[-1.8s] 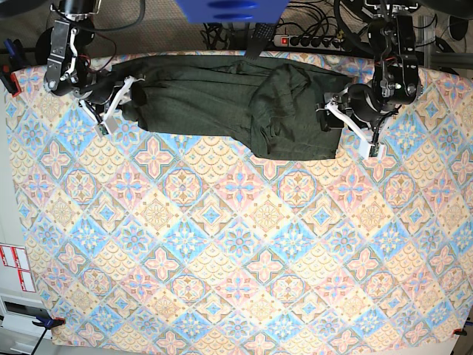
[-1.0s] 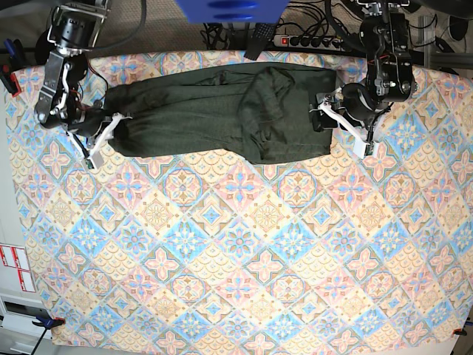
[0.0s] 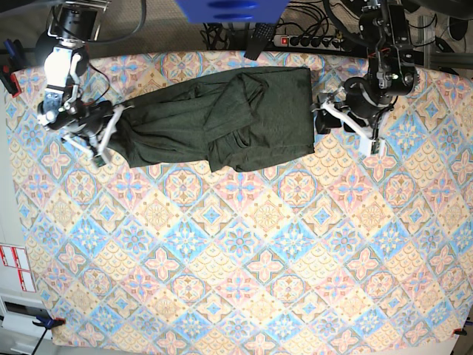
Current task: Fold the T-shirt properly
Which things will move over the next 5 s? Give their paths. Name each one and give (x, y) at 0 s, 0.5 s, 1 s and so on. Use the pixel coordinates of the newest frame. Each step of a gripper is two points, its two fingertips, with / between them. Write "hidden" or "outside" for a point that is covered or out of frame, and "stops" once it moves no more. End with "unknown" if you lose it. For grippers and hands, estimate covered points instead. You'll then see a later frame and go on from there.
dark green T-shirt: (225, 121) (237, 119) (248, 118) (253, 118) (256, 117) (256, 117) (256, 117) (256, 117) (256, 117) (259, 117) (261, 116)
robot's left gripper: (340, 125)/(317, 126) (352, 117)/(329, 118) (351, 111)/(328, 112) (352, 109)/(329, 109) (351, 109)/(328, 110) (350, 109)/(326, 109) (289, 95)/(275, 93) (285, 94)/(259, 91) (269, 89)/(244, 86) (258, 89)/(257, 89) (289, 74)/(288, 74)
robot's right gripper: (117, 126)/(115, 127) (177, 128)/(175, 130) (229, 130)/(228, 132) (277, 129)/(276, 132) (298, 128)/(294, 139) (250, 134)/(245, 144) (222, 134)/(216, 143) (216, 137)/(209, 146) stops

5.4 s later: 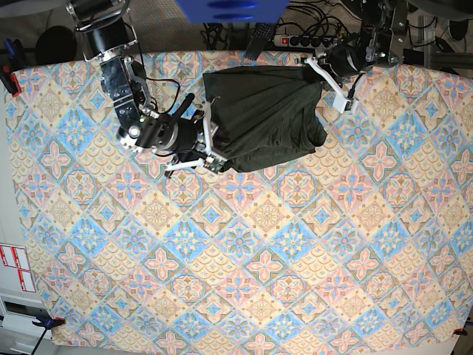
dark green T-shirt: (263, 116) (263, 115) (263, 115) (265, 115) (267, 115) (266, 115) (265, 115) (256, 122) (242, 132) (233, 142) (232, 143)
robot's left gripper: (305, 71)/(303, 71) (308, 61)/(287, 56) (298, 74)/(277, 70) (302, 73)/(281, 69) (308, 64)/(293, 61) (305, 63)/(296, 61) (285, 73)/(280, 71) (304, 98)/(298, 96) (291, 145)/(285, 143) (263, 173)/(258, 170) (348, 175)/(342, 175)
robot's right gripper: (223, 131)/(217, 140) (260, 129)/(256, 140) (273, 127)/(270, 137) (289, 113)/(287, 123) (299, 120)/(298, 126) (288, 153)/(286, 159) (250, 154)/(248, 159) (210, 145)/(208, 150) (178, 130)/(175, 134) (173, 134)/(170, 139) (212, 129)/(209, 135)

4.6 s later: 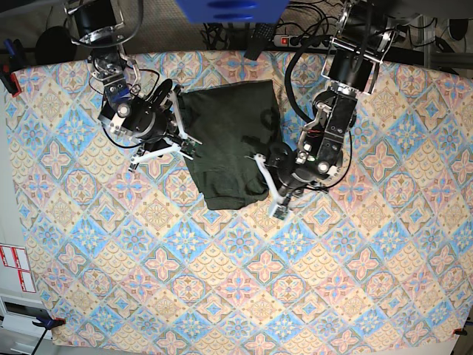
dark green T-shirt: (231, 143) (233, 143) (233, 143) (233, 143) (205, 154) (170, 167) (135, 181) (127, 183) stops
robot's left gripper: (277, 179)/(272, 177) (352, 165)/(346, 165) (338, 147)/(332, 146) (331, 134)/(326, 133) (331, 134)/(325, 134) (331, 136)/(325, 136) (331, 136)/(325, 135) (331, 134)/(325, 134) (331, 136)/(325, 136) (330, 131)/(325, 130) (360, 105)/(354, 104)
robot's right gripper: (171, 132)/(168, 137) (219, 142)/(216, 147) (245, 124)/(243, 127) (253, 116)/(252, 118) (233, 127)/(231, 128) (185, 149)/(183, 150) (137, 168)/(136, 169) (142, 166)/(141, 167) (166, 157)/(164, 158) (164, 164)/(162, 165) (118, 112)/(116, 113)

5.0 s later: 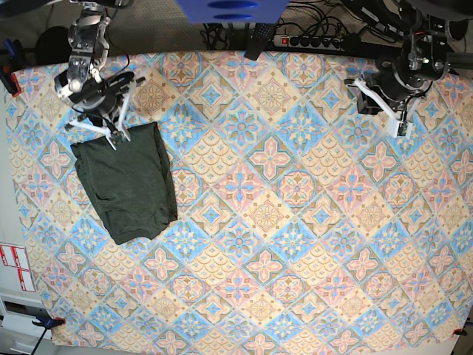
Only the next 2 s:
robot's left gripper: (360, 105)/(354, 104) (376, 68)/(375, 67) (373, 42)/(372, 42) (346, 3)/(346, 3) outside
robot's right gripper: (118, 112)/(116, 113) (120, 42)/(118, 42) (135, 6)/(134, 7) outside outside

